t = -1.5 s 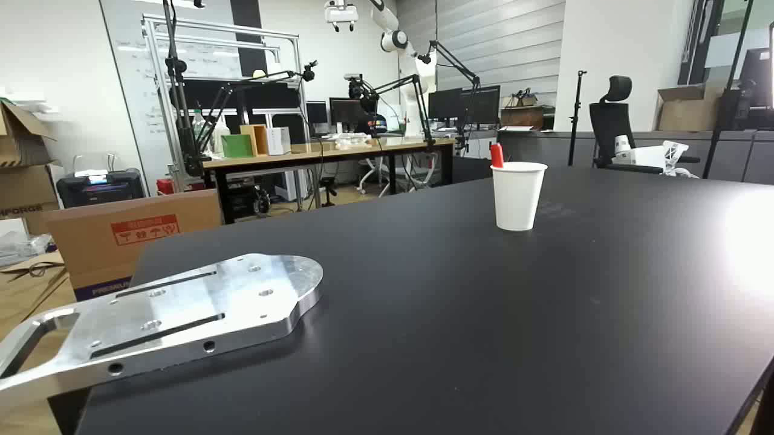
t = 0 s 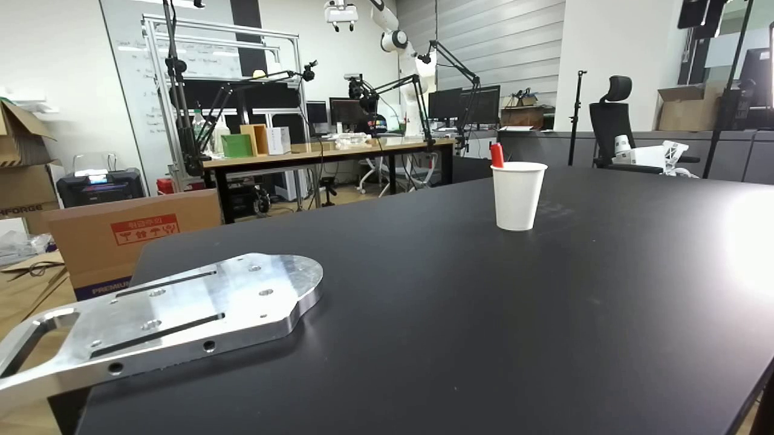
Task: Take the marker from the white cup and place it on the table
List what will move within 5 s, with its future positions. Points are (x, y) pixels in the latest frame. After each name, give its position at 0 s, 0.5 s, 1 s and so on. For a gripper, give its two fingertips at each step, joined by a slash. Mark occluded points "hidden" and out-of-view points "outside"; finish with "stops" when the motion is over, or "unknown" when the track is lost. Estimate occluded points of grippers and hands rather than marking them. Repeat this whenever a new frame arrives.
red and white marker: (503, 185) (503, 185) (503, 185) (503, 185) (503, 185) (503, 185) (502, 181) (499, 168) (497, 154) (498, 123) (539, 82)
gripper: (705, 36)/(692, 25) (619, 67)/(610, 67) (553, 91)/(546, 91) (551, 91)/(543, 91) (529, 117)/(520, 120) (506, 143)/(496, 149) (503, 151)/(496, 156) (507, 157)/(505, 158) (505, 146)/(502, 146) (503, 95)/(500, 94) (537, 42)/(533, 41)

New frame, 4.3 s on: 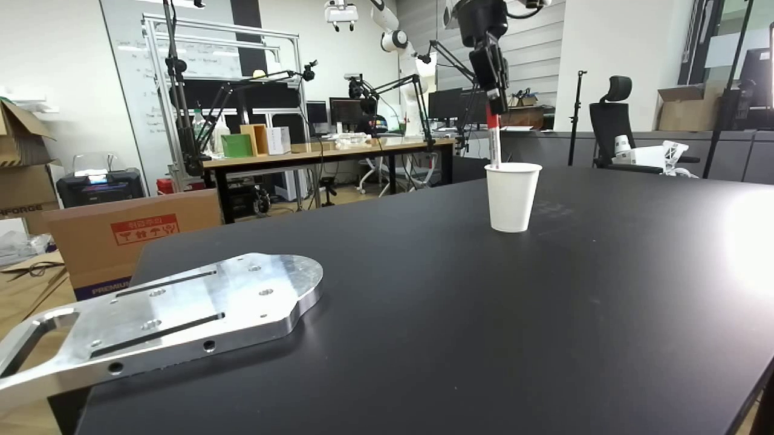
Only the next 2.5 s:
red and white marker: (495, 145) (510, 83) (596, 80) (643, 137) (667, 182) (659, 204)
gripper: (501, 115)/(498, 115) (517, 52)/(513, 51) (601, 52)/(597, 50) (668, 108)/(663, 106) (668, 165)/(663, 163) (640, 185)/(635, 184)

